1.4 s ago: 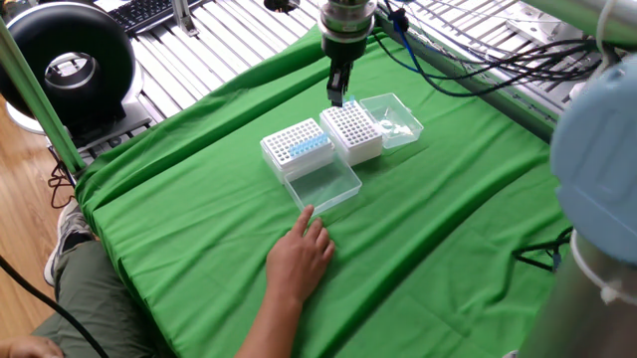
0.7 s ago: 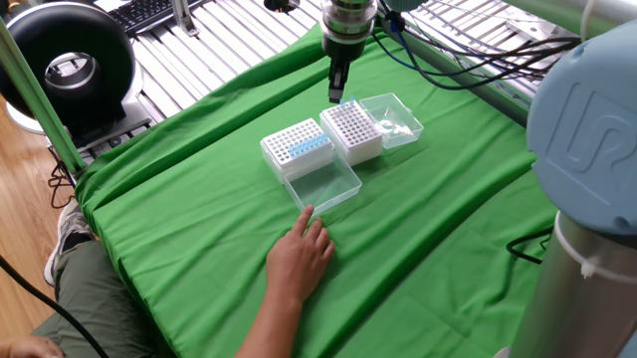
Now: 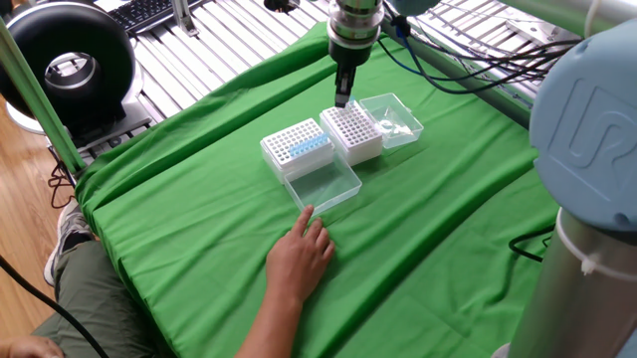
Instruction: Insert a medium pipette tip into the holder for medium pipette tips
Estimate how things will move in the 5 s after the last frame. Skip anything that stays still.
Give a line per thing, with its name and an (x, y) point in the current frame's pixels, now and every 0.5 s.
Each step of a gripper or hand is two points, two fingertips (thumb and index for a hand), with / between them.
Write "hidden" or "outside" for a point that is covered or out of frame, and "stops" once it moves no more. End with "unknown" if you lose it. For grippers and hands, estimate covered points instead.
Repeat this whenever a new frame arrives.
blue pipette tip: (345, 106) (346, 107) (346, 108) (346, 108) (346, 108) (348, 108) (349, 103) (338, 97) (318, 107) (296, 122) (279, 134)
gripper: (340, 109)/(342, 97) (344, 111)/(345, 104) (346, 108)/(346, 107) (345, 109)/(346, 101) (343, 109)/(345, 101) (344, 106)/(344, 103) (347, 99)/(347, 99) (340, 88)/(341, 88) (311, 93)/(311, 92) (285, 110)/(285, 110) (273, 125)/(273, 125)

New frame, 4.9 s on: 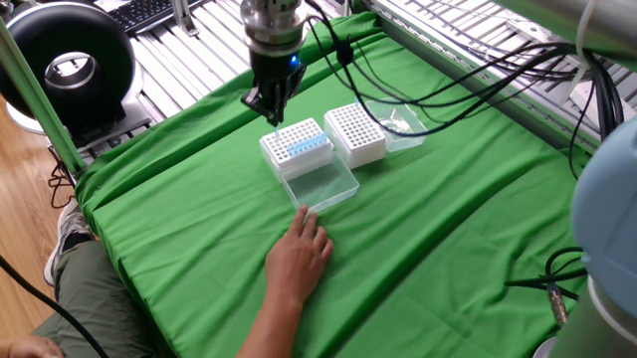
blue pipette tip: (279, 133) (279, 139) (279, 144) (280, 149) (281, 154) stops
gripper: (274, 123)/(274, 123) (274, 132)/(275, 132) (276, 136)/(277, 136) (277, 139)/(277, 139) (273, 148)/(284, 138) (288, 140)/(296, 129) (317, 116)/(322, 104) (342, 104)/(345, 91) (359, 102)/(361, 90) (361, 107)/(364, 95) (359, 109)/(362, 98)

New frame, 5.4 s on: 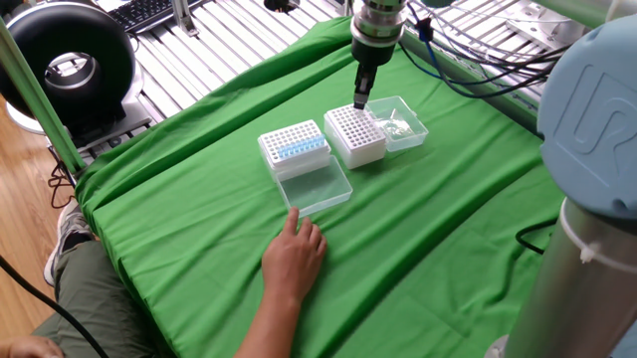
blue pipette tip: hidden (358, 106) (357, 103) (357, 95) (340, 95) (301, 105) (273, 124) (267, 133) (269, 139) (270, 143) (271, 146)
gripper: (357, 110)/(359, 100) (355, 107)/(357, 102) (354, 101)/(355, 100) (355, 91)/(355, 91) (340, 83)/(340, 83) (300, 94)/(301, 94) (270, 113)/(271, 113) (263, 121)/(263, 121) (265, 128)/(265, 128) (266, 132)/(267, 132) (267, 135)/(267, 135)

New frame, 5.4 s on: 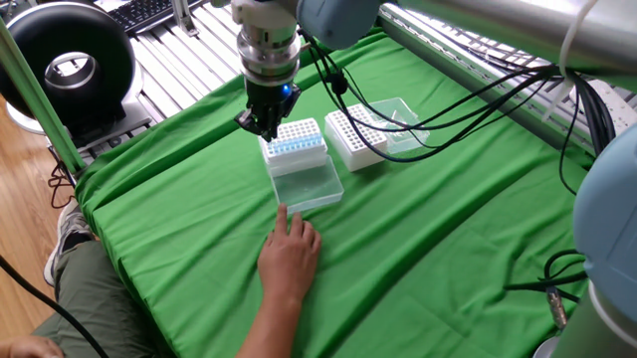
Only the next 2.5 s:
blue pipette tip: (278, 151) (278, 151) (277, 149) (277, 144) (277, 130) (277, 130)
blue pipette tip: (272, 148) (272, 152) (272, 151) (271, 145) (272, 131) (272, 131)
white tip box with blue tips and clear lid: (300, 164) (300, 164) (299, 162) (299, 157) (299, 145) (299, 145)
human hand: (271, 233)/(283, 204) (271, 233)/(283, 204) (269, 230)/(282, 201) (266, 224)/(279, 195) (194, 206)/(213, 184) outside
gripper: (265, 140)/(271, 136) (264, 149)/(276, 141) (281, 143)/(288, 138) (310, 117)/(315, 113) (336, 91)/(339, 89) (349, 85)/(351, 84)

